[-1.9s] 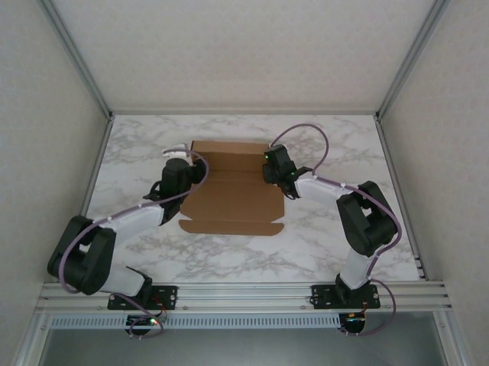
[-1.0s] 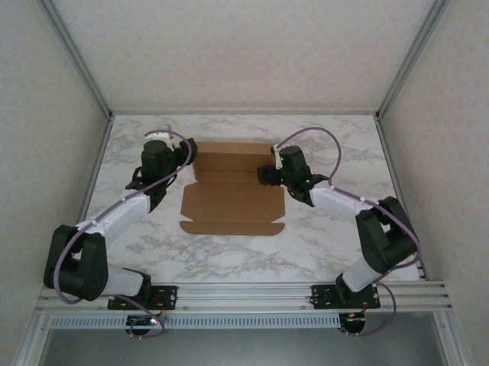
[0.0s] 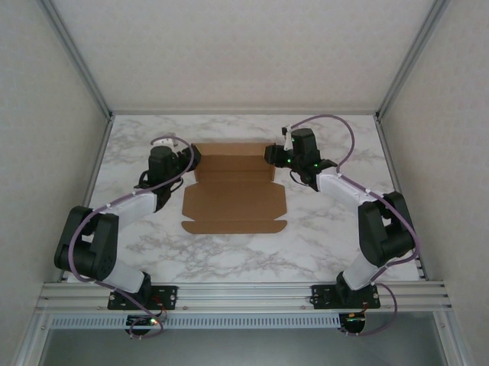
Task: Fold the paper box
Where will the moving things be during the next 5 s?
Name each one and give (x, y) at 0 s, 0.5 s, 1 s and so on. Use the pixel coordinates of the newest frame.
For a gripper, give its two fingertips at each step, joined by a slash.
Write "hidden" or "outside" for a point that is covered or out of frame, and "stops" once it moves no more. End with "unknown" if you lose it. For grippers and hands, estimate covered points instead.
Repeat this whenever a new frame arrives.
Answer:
brown cardboard box: (235, 188) (234, 189) (233, 189) (234, 180) (230, 178) (225, 180) (223, 181) (224, 180) (224, 179) (221, 180) (219, 175)
robot's left gripper: (184, 153)/(195, 149) (181, 146)/(196, 141) (168, 137)/(183, 131) (157, 134)/(173, 127) (150, 124)/(166, 116) (146, 123)/(163, 113) (143, 125)/(160, 115) (142, 129)/(159, 119) (139, 130)/(156, 119) (138, 133)/(155, 122) (138, 136)/(154, 125)
robot's right gripper: (268, 152)/(277, 152) (271, 144)/(279, 144) (264, 150)/(264, 149) (262, 134)/(263, 134) (272, 143)/(272, 143) (254, 188)/(260, 189) (244, 156)/(254, 156) (244, 161)/(251, 162) (248, 190)/(258, 194) (250, 158)/(268, 155) (237, 155)/(248, 146)

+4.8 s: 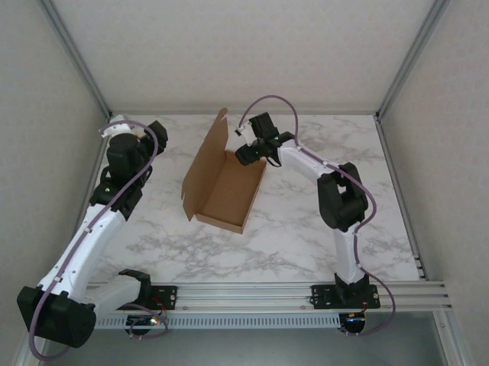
brown cardboard box: (221, 180) (216, 167) (216, 163) (218, 165) (219, 167) (223, 167) (225, 168) (225, 169) (225, 168) (226, 166) (227, 164)
robot's left gripper: (137, 134)/(154, 124) (140, 139)/(156, 128) (137, 145)/(154, 133) (133, 145)/(152, 132) (132, 145)/(151, 132) (131, 146)/(151, 132) (132, 148)/(152, 134) (138, 147)/(160, 135) (132, 155)/(154, 141) (139, 179)/(156, 163) (149, 177)/(166, 161)
robot's right gripper: (241, 155)/(254, 146) (244, 158)/(249, 154) (259, 171)/(263, 168) (259, 172)/(263, 170) (261, 173)/(263, 171) (265, 171)/(267, 170) (265, 179)/(272, 176) (272, 160)/(286, 159) (272, 125)/(285, 124) (283, 118)/(295, 119) (284, 162)/(295, 165)

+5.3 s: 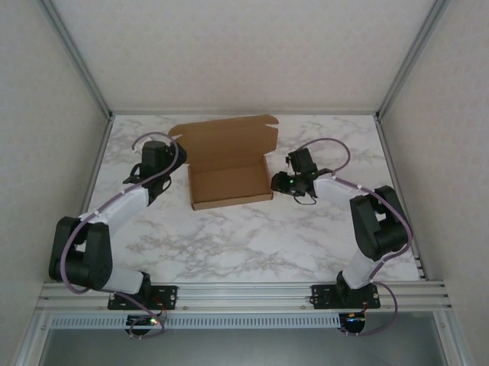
robot's left gripper: (160, 163)/(176, 150) (156, 168)/(172, 156) (134, 159)/(151, 145) (126, 142)/(137, 125) (155, 138)/(163, 124) (163, 147)/(170, 134) (171, 150)/(179, 137) (157, 150)/(167, 135) (125, 151)/(141, 138) (146, 168)/(166, 162) (148, 148)/(173, 151)
robot's right gripper: (274, 185)/(283, 187) (274, 166)/(287, 164) (276, 145)/(288, 135) (268, 143)/(275, 134) (265, 144)/(267, 141) (263, 140)/(263, 140) (258, 137)/(259, 137) (256, 138)/(257, 138) (257, 140)/(259, 139) (260, 128)/(261, 127) (257, 134)/(258, 133)

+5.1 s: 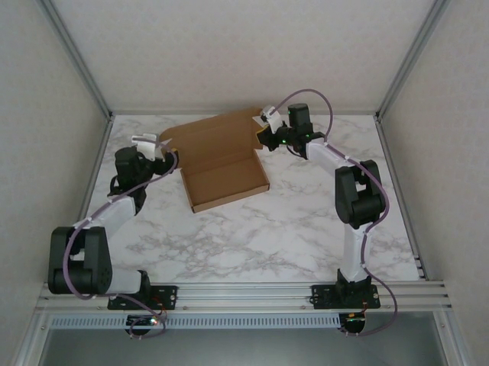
brown cardboard box: (218, 158) (216, 156) (216, 154) (216, 152) (219, 159) (223, 168) (226, 172) stops
robot's left gripper: (149, 146)/(173, 150) (170, 152)/(170, 152) (172, 149)/(172, 149) (178, 144)/(178, 144) (177, 147)/(178, 147) (181, 160)/(181, 160) (185, 171)/(185, 171) (188, 175)/(188, 175) (185, 162)/(185, 162) (186, 161)/(186, 161) (187, 166)/(187, 166)
robot's right gripper: (257, 134)/(258, 133) (257, 134)/(258, 134) (254, 133)/(255, 133) (252, 133)/(253, 133) (254, 138)/(254, 138) (260, 149)/(260, 149) (262, 153)/(262, 153) stops

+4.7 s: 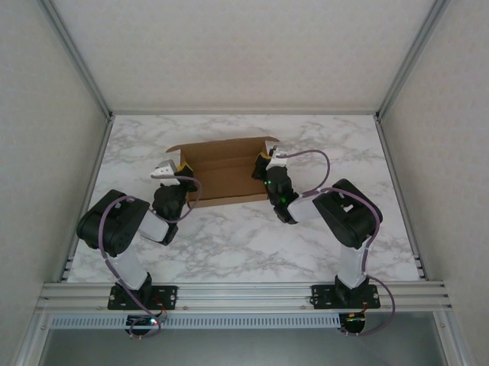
brown cardboard box: (225, 171) (227, 175) (226, 181) (225, 181) (226, 180) stops
robot's left gripper: (186, 164)/(186, 164) (187, 168)/(187, 168) (186, 174)/(186, 174) (185, 174)/(185, 174) (186, 174)/(186, 173) (187, 174)/(187, 174) (187, 175)/(188, 175) (182, 186)/(195, 183) (183, 191)/(195, 187) (178, 191)/(190, 188) (174, 191)/(184, 188)
robot's right gripper: (261, 154)/(262, 154) (262, 159)/(263, 159) (261, 166)/(263, 166) (258, 179)/(266, 179) (259, 178)/(265, 176) (235, 131)/(237, 131) (236, 145)/(236, 145) (236, 152)/(236, 152) (237, 152)/(237, 152) (239, 158)/(239, 158) (243, 174)/(243, 174)

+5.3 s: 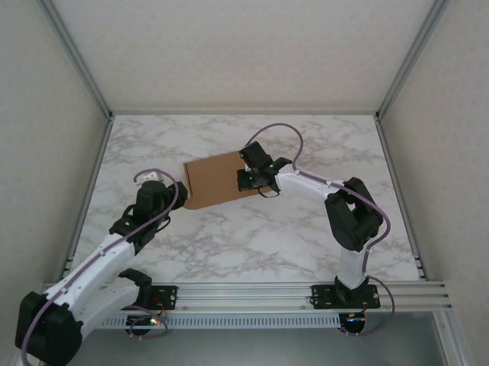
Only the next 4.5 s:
robot's left gripper: (169, 191)/(180, 185) (174, 180)/(185, 172) (183, 182)/(192, 174) (188, 178)/(194, 173) (186, 177)/(193, 172) (185, 180)/(193, 175) (188, 178)/(194, 174) (182, 180)/(193, 173) (179, 180)/(190, 173) (180, 190)/(191, 184)
robot's right gripper: (244, 181)/(244, 181) (261, 151)/(270, 152) (257, 158)/(266, 160) (258, 165)/(266, 168) (264, 166)/(274, 168) (264, 175)/(273, 177) (265, 175)/(270, 176) (262, 175)/(270, 177) (261, 170)/(273, 172) (263, 181)/(274, 183)

